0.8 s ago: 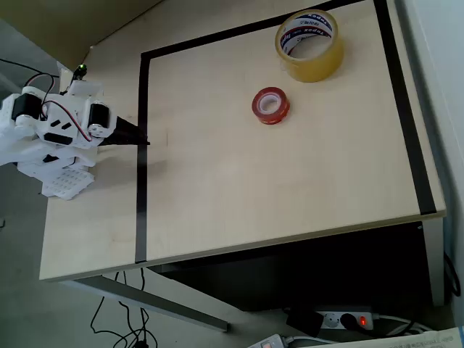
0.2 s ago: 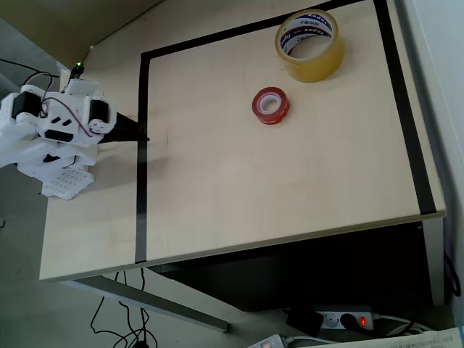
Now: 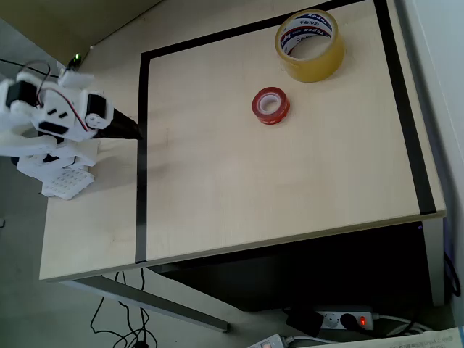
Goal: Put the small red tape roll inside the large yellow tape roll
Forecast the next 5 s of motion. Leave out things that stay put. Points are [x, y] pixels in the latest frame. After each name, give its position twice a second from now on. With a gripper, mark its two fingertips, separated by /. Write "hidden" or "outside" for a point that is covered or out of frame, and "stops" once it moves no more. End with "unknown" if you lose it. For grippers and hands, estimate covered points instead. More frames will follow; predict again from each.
small red tape roll: [270, 106] [270, 106] [270, 106] [270, 106] [270, 106] [261, 104] [248, 56] [247, 20] [276, 20] [290, 34] [305, 47]
gripper: [142, 133]/[142, 133] [155, 93]/[159, 89] [201, 81]/[235, 52] [227, 107]/[264, 85] [233, 115]/[262, 99] [234, 124]/[259, 112] [235, 122]/[240, 120] [245, 20]/[248, 13] [276, 38]/[279, 32] [282, 47]/[293, 26] [246, 69]/[249, 66]

